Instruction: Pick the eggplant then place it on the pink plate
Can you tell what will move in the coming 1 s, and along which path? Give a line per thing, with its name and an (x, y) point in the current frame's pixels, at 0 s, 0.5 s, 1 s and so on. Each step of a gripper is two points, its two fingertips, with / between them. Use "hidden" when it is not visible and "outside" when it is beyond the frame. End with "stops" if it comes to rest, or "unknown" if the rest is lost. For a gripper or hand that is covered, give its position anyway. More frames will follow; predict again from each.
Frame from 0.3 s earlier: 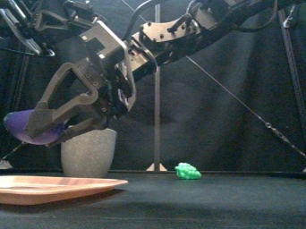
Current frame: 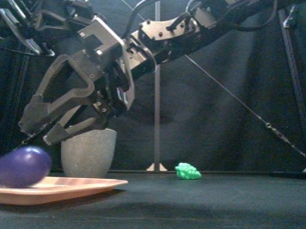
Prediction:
purple eggplant: (23, 167) (4, 168) (9, 168)
robot's right gripper: (24, 108)/(49, 129) (107, 47)/(114, 73) (181, 9)/(175, 37)

